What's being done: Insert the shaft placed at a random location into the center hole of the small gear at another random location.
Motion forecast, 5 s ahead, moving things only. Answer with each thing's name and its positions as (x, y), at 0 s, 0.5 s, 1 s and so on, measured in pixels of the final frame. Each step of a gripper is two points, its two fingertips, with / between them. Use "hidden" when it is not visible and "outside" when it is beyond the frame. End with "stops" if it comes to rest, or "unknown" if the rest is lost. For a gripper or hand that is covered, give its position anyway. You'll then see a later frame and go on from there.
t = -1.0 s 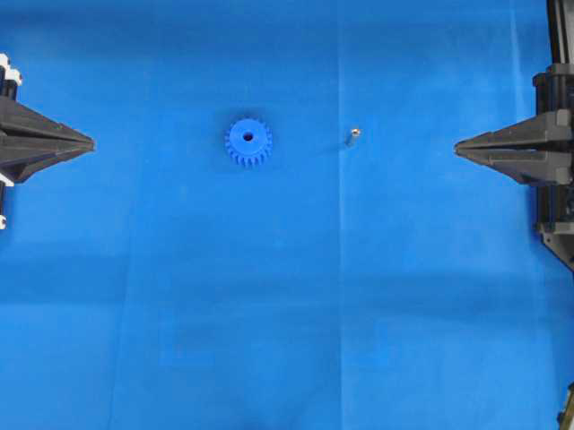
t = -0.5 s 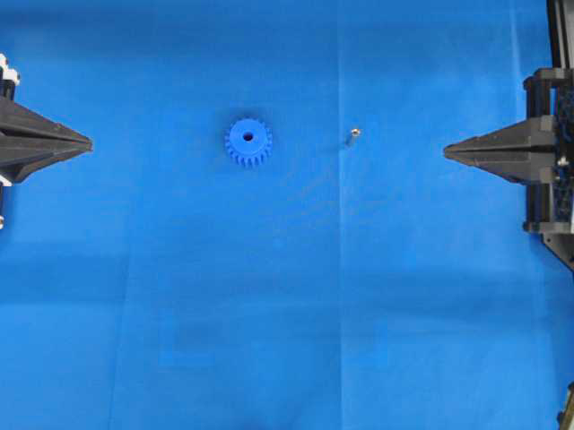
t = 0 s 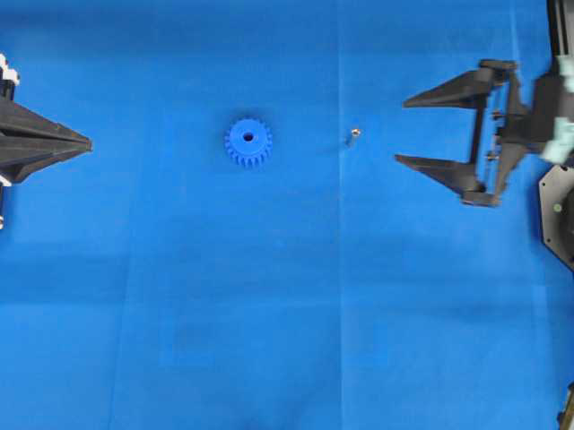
small metal shaft: (353, 136) (353, 136) (353, 136) (354, 135) (356, 129) (361, 124) (336, 121) (277, 119) (262, 121) (248, 122) (247, 122)
robot's right gripper: (398, 156)/(409, 95) (356, 149)/(376, 99) (344, 149)/(365, 103) (353, 128)/(356, 124) (354, 126)/(356, 121) (359, 121)/(361, 116) (332, 116)/(334, 111) (271, 112)/(273, 108) (242, 111)/(244, 106) (242, 118)/(244, 113) (243, 118)/(245, 113)

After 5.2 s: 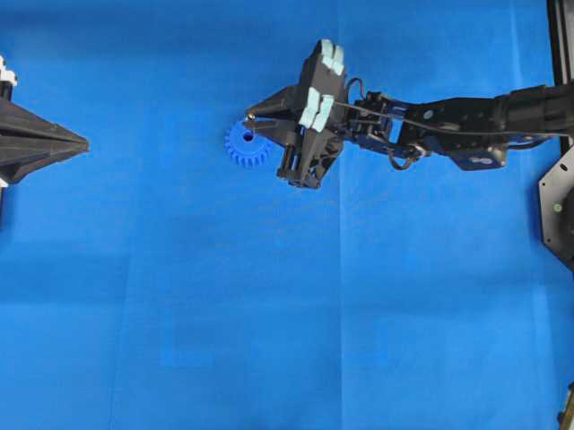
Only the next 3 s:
small metal shaft: (250, 121) (246, 113) (246, 127) (248, 132) stops
robot's right gripper: (246, 114)/(248, 109) (242, 104)/(244, 99) (242, 121)/(244, 116) (244, 124)/(246, 120) (246, 129)/(248, 125) (247, 132)/(249, 128) (239, 149)/(255, 112)

